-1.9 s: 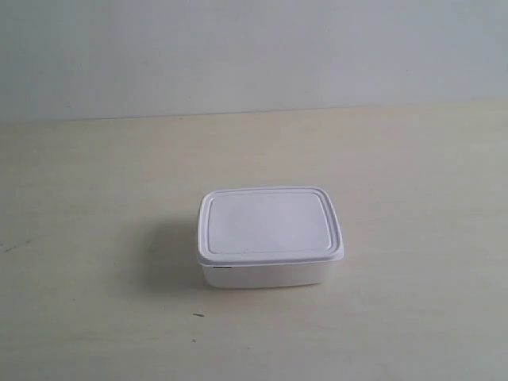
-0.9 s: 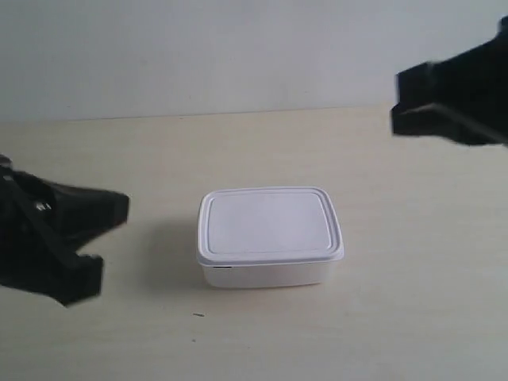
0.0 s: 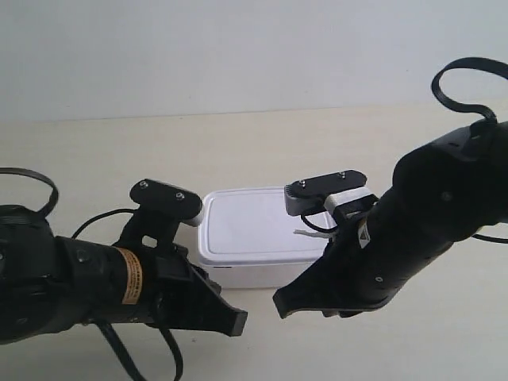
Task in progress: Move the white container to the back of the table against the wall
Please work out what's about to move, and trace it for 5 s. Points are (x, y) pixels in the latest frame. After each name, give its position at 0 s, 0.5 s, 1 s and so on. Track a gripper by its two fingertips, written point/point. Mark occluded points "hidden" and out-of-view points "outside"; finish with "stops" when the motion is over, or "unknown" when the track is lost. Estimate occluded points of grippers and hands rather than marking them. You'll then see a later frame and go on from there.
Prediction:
white lidded plastic container: (270, 237) (270, 237) (266, 222) (260, 197) (252, 168) (246, 145) (245, 133) (244, 125) (243, 120) (242, 117) (242, 116)
robot's left gripper: (223, 297)/(224, 298) (244, 292)/(245, 292) (240, 267)/(241, 267) (245, 237)/(246, 237) (234, 211)/(235, 211) (227, 185)/(228, 186) (218, 168)/(219, 168) (220, 145)/(221, 145) (218, 143)/(219, 143) (220, 137)/(220, 138) (210, 136)/(211, 137)
robot's right gripper: (319, 310)/(320, 309) (330, 288)/(331, 288) (315, 283)/(316, 283) (314, 228)/(315, 228) (290, 188)/(291, 188) (273, 165)/(273, 165) (279, 159)/(280, 159) (271, 141)/(271, 141) (267, 139)/(268, 139) (265, 133)/(265, 133) (264, 132)/(265, 132)

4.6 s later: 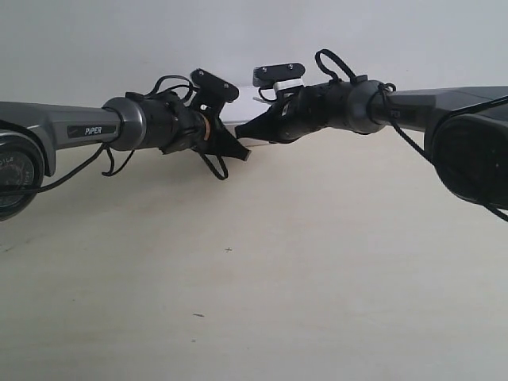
robot's left gripper: (219, 138)/(220, 138) (210, 135)/(210, 136) (203, 133)/(204, 134) (201, 134)/(202, 135) (183, 109)/(184, 110) (35, 108)/(36, 109) outside outside outside outside outside
robot's right gripper: (265, 133)/(265, 133) (264, 131)/(265, 131) (263, 130)/(263, 130) (264, 132)/(264, 131) (281, 120)/(282, 120) outside outside outside outside outside outside

